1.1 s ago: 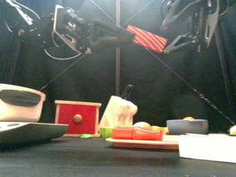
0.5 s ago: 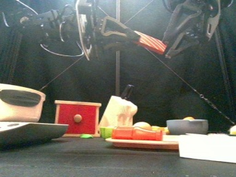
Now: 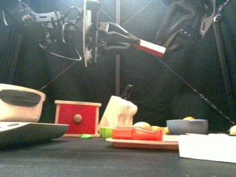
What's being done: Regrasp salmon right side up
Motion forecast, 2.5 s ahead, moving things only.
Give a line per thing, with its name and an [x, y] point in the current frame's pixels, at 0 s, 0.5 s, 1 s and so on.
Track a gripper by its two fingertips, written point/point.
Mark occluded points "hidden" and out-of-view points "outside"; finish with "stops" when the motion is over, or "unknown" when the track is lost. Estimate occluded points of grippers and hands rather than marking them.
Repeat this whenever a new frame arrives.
striped toy salmon piece: [148, 48] [146, 55] [148, 59] [147, 62] [146, 65] [147, 65]
left gripper: [140, 41]/[136, 47] [139, 49]/[135, 55] [141, 52]/[137, 58] [141, 55]/[137, 61] [140, 57]/[136, 63] [140, 57]/[136, 63]
right gripper: [155, 43]/[163, 54] [153, 53]/[161, 58] [153, 57]/[161, 61] [153, 64]/[161, 65] [150, 69]/[159, 68] [153, 73]/[158, 69]

